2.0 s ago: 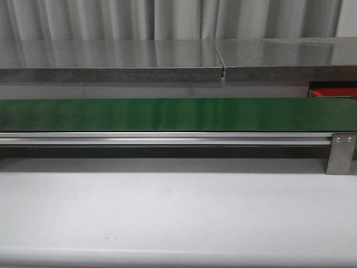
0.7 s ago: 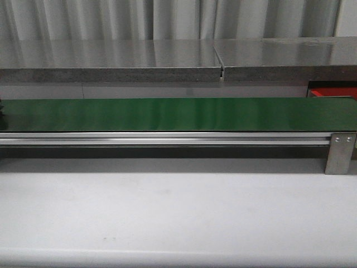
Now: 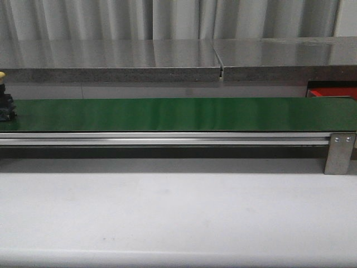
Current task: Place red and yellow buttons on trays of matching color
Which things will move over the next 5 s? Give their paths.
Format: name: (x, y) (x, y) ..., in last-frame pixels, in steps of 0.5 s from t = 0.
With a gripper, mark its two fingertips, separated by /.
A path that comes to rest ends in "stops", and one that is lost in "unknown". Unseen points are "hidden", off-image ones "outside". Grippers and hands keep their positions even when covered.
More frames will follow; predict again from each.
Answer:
yellow push button: (4, 98) (9, 97) (19, 96) (29, 96) (39, 96) (52, 96) (65, 96) (78, 96) (90, 96) (102, 96) (114, 96)

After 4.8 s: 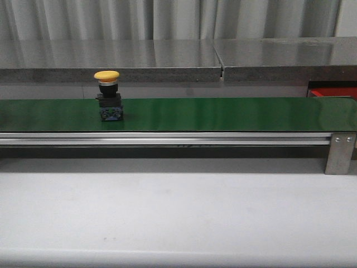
yellow push button: (109, 96) (120, 96) (131, 96) (144, 96) (156, 96) (167, 96) (180, 95) (191, 95) (201, 95) (235, 63) hidden
red push button: hidden hidden hidden (3, 100) (9, 98) (19, 98) (31, 97) (43, 97) (54, 97) (65, 97) (77, 97)
robot's right gripper: outside outside outside outside outside outside (227, 65)/(254, 64) (188, 76)/(213, 74) (189, 88)/(203, 86) (224, 52)/(238, 53) outside

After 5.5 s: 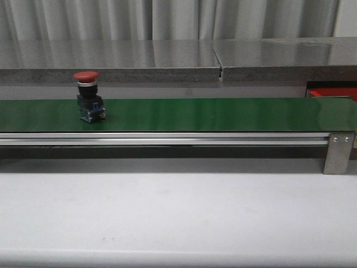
red push button: (89, 97) (101, 97) (113, 97) (125, 97) (138, 97) (148, 97) (161, 97) (172, 97) (184, 97) (192, 96) (255, 25)
robot's right gripper: outside outside outside outside outside (269, 52)/(295, 54) (188, 70)/(212, 70) (174, 74)/(197, 74) (174, 70)/(197, 69) (178, 82)/(194, 81) (221, 11)/(237, 14)

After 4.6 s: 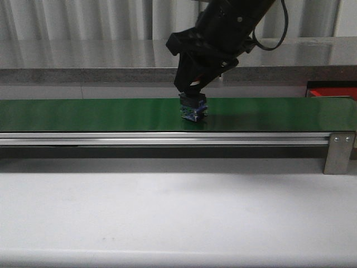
red push button: (193, 96) (271, 8) (356, 47) (355, 66) (353, 84) (353, 99) stops
robot's right gripper: (178, 80)/(195, 80) outside (356, 24)/outside (343, 56)/outside (337, 82)/(352, 86) (339, 83)/(354, 87) (336, 66)/outside outside outside outside outside

